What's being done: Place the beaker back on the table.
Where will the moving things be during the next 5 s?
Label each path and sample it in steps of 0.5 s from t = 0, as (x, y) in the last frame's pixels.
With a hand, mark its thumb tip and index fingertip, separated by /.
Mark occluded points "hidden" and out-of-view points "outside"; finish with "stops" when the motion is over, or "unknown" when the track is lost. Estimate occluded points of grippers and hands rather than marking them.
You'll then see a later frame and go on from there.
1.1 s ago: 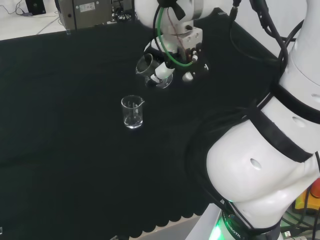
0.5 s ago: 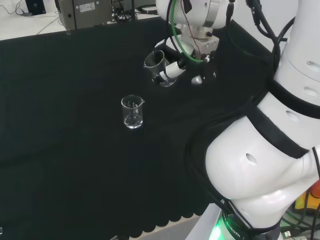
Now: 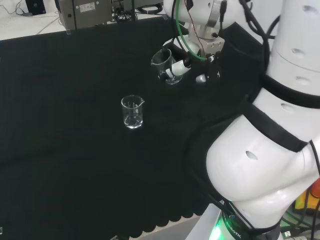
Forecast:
clear glass beaker: (167, 67) (161, 71) (153, 73) (149, 75) (149, 78) (150, 80) (151, 81) (149, 81) (152, 80) (155, 77) (157, 77)
white and black robot hand: (161, 77)/(162, 52) (155, 80)/(156, 57) (148, 81)/(149, 60) (144, 83)/(146, 62) (144, 85)/(146, 65) (145, 86)/(147, 67) (147, 88)/(147, 68) (146, 90)/(145, 70) (149, 89)/(147, 67) (152, 86)/(151, 64) (154, 85)/(153, 63)

